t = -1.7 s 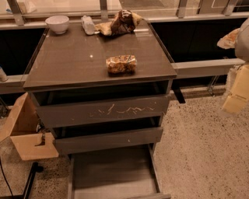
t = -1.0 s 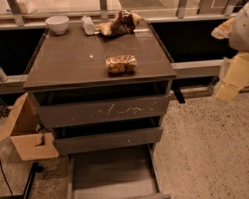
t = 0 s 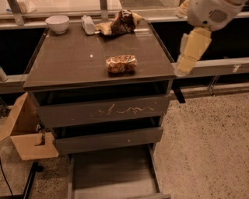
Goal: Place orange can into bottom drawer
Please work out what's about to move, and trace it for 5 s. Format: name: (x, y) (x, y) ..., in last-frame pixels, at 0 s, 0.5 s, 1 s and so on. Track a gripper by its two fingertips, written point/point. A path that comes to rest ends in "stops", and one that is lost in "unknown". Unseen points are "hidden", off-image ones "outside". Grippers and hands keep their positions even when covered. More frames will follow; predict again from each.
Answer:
robot gripper: (179, 74)/(177, 14) (157, 71)/(153, 17) (145, 70)/(140, 20) (140, 70)/(136, 22) (140, 65)/(134, 19) (135, 59)/(128, 18) (131, 60)/(124, 21) (128, 64)/(122, 28) (127, 68)/(121, 34) (127, 72)/(120, 39) (124, 77)/(118, 46)

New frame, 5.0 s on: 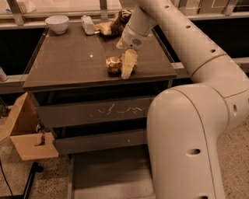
orange can: (121, 64) (121, 64) (121, 65) (121, 65) (121, 66) (122, 70) (123, 73) (128, 90) (128, 106) (132, 119) (131, 131)
robot gripper: (124, 77)/(118, 46) (123, 80)/(115, 49) (122, 79)/(115, 52) (120, 77)/(115, 56) (118, 74)/(115, 59) (119, 78)/(116, 62) (120, 82)/(116, 65) (124, 100)/(121, 80) (125, 116)/(122, 95) (128, 129)/(126, 108) (129, 141)/(126, 121)

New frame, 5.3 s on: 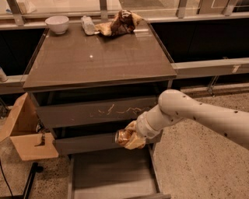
orange can: (130, 139) (130, 146) (129, 150) (127, 155) (125, 161) (123, 167) (120, 171) stops
robot gripper: (128, 148)/(125, 129) (128, 155)/(125, 136) (127, 159)/(124, 141) (125, 164)/(123, 147) (123, 170)/(121, 153) (121, 175)/(119, 159) (119, 180)/(117, 164) stops

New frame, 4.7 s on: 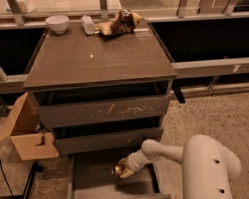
orange can: (121, 170) (121, 173) (120, 175) (120, 177) (121, 177) (122, 176) (123, 176) (125, 176) (126, 177) (126, 177) (126, 179)
robot gripper: (121, 177)/(118, 163) (121, 180)/(118, 166) (120, 183)/(117, 169) (120, 185)/(117, 171) (121, 184)/(117, 170) (122, 184)/(118, 169) (124, 183)/(120, 169) (125, 183)/(122, 169) (125, 183)/(122, 170) (126, 183)/(123, 170) (127, 186)/(123, 169)

